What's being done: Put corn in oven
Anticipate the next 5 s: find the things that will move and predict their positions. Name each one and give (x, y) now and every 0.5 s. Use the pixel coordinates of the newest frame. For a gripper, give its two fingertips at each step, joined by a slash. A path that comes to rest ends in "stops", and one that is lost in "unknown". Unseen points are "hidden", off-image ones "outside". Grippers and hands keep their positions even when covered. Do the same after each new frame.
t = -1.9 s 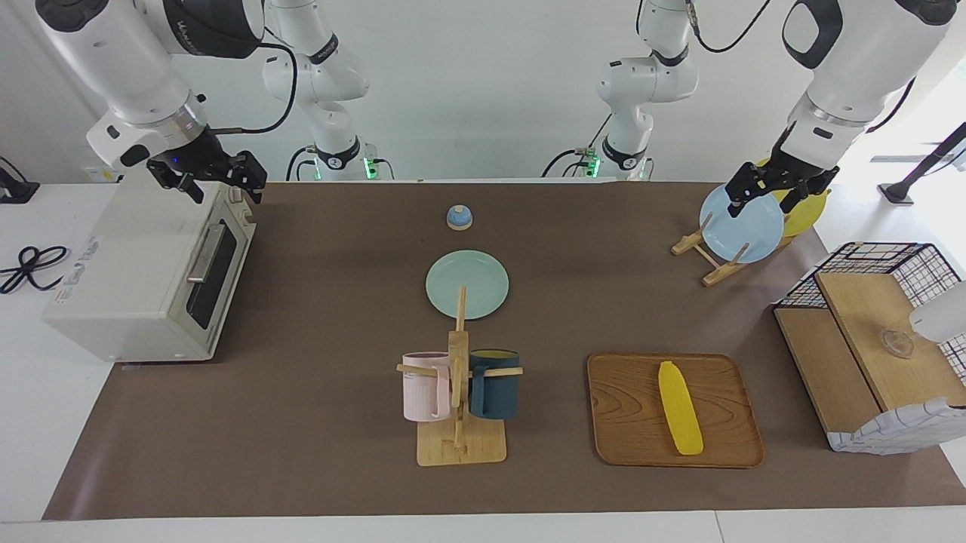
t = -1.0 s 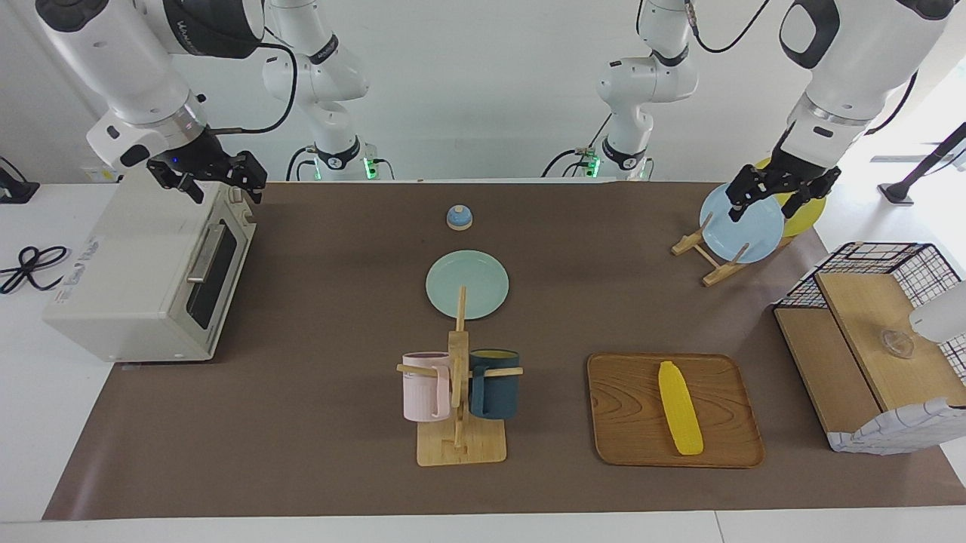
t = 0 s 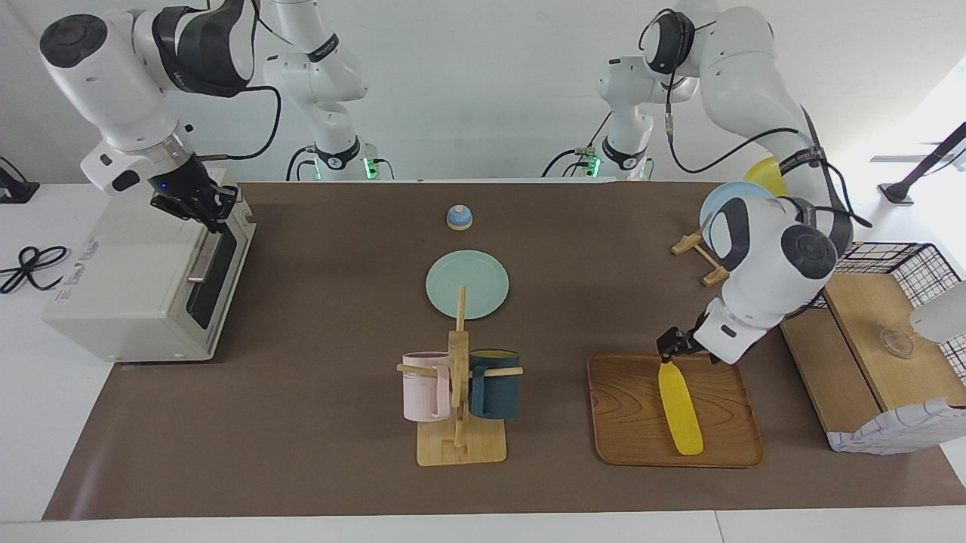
yellow corn cob: (679, 407) (679, 407) (679, 406) (681, 402) (630, 324) (515, 283) (482, 280) (469, 284) stops
robot's left gripper: (670, 356)/(716, 356) (665, 400)/(710, 400) (661, 410)/(703, 410) (667, 409)/(693, 409) (625, 332)/(652, 332) (492, 283)/(517, 285) (457, 286)/(480, 289) (455, 288)/(480, 290) (475, 282)/(516, 283) (601, 265)/(647, 263) (696, 244)/(744, 240)
robot's right gripper: (213, 229)/(223, 229) (208, 244)/(209, 244) (204, 251)/(205, 251) (206, 251)/(207, 251) (218, 253)/(218, 253) (249, 259)/(249, 259) (235, 251)/(235, 251) (228, 251)/(229, 251) (212, 249)/(212, 249) (208, 250)/(208, 250) (224, 253)/(225, 253)

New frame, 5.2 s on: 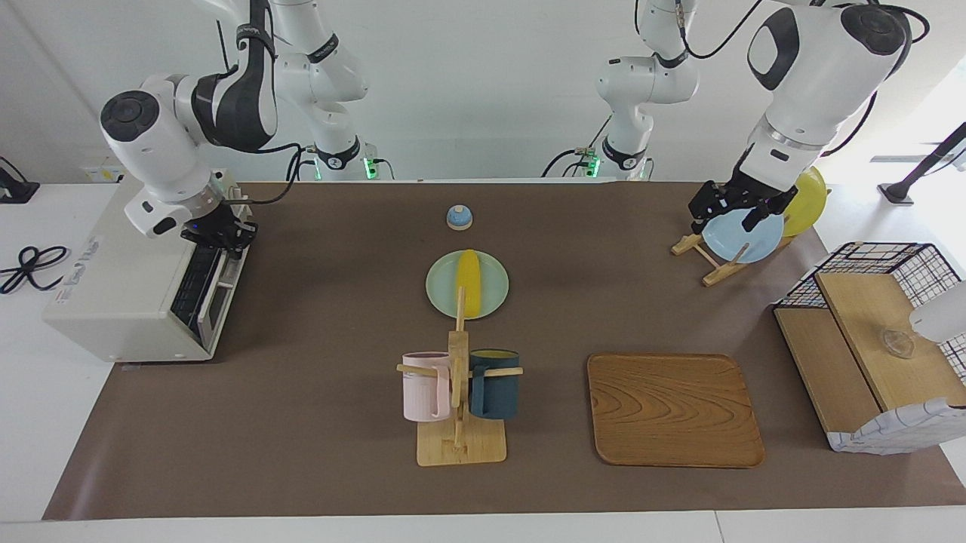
yellow corn cob: (469, 284) (469, 284) (469, 284) (469, 284) (469, 284) (469, 284) (469, 284) (469, 284) (468, 284) (456, 280) (408, 280)
light green plate: (466, 284) (466, 284) (466, 284) (466, 284) (466, 284) (466, 284) (466, 284) (466, 284) (466, 284) (461, 281) (417, 283)
toaster oven door with glass window: (225, 271) (241, 276) (260, 291) (264, 296) stops
robot's left gripper: (699, 231)/(748, 227) (716, 217)/(764, 212) (720, 230)/(767, 226) (716, 231)/(764, 227) (716, 231)/(764, 227) (718, 231)/(767, 227) (720, 230)/(768, 227) (723, 222)/(772, 218) (725, 208)/(776, 205) stops
robot's right gripper: (236, 255)/(237, 255) (272, 271)/(272, 271) (299, 299)/(299, 299) (305, 306)/(305, 306) (338, 302)/(338, 302) (445, 266)/(445, 266) (508, 273)/(515, 274) (509, 279)/(521, 280) (499, 279)/(511, 280) (501, 278)/(503, 278) (471, 284)/(472, 284)

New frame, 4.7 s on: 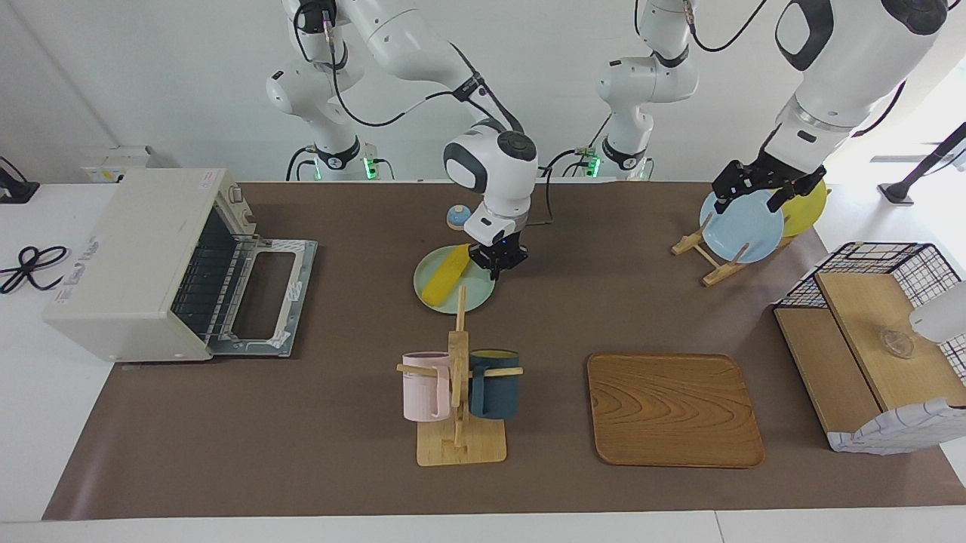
yellow corn cob: (445, 276) (375, 283) (304, 271) (247, 275) (207, 276) stops
light green plate: (454, 279) (384, 286) (312, 273) (255, 275) (216, 276) stops
robot's right gripper: (492, 279)/(494, 279) (429, 287)/(430, 287) (355, 271)/(356, 271) (297, 274)/(298, 274) (259, 275)/(261, 275) (239, 276)/(251, 278) (234, 277)/(253, 279) (263, 273)/(268, 273) (312, 273)/(313, 273) stops

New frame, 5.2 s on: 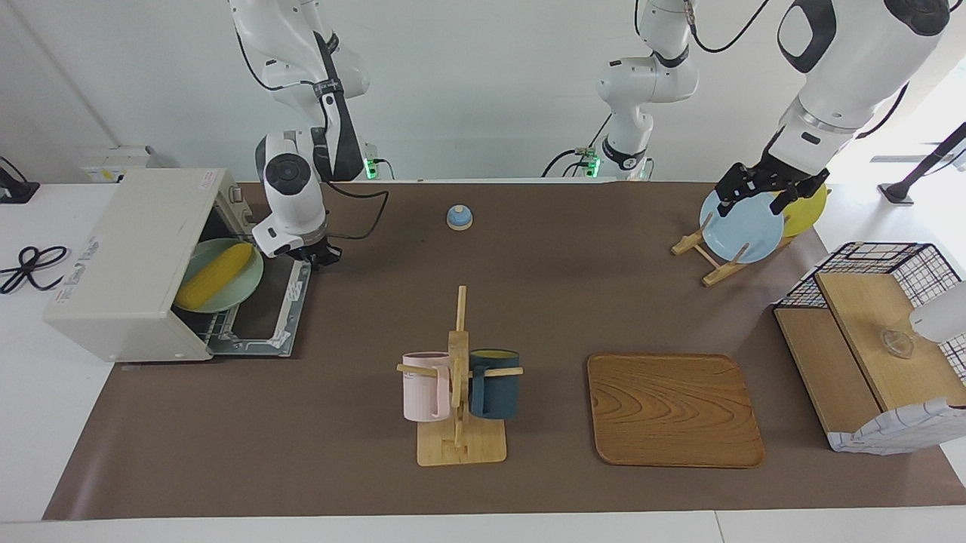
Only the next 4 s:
yellow corn cob: (214, 276) (204, 271) (193, 267) hidden hidden hidden hidden hidden hidden
light green plate: (217, 276) (203, 271) (192, 270) hidden hidden hidden hidden hidden hidden
toaster oven door with glass window: (266, 297) (253, 284) (234, 274) (219, 271) stops
robot's right gripper: (315, 268)/(316, 268) (297, 256)/(297, 256) (257, 242)/(258, 242) (210, 230)/(210, 230) (216, 213)/(216, 213) (223, 199)/(246, 196) (208, 194)/(263, 188) (216, 202)/(271, 198) (213, 202)/(268, 199)

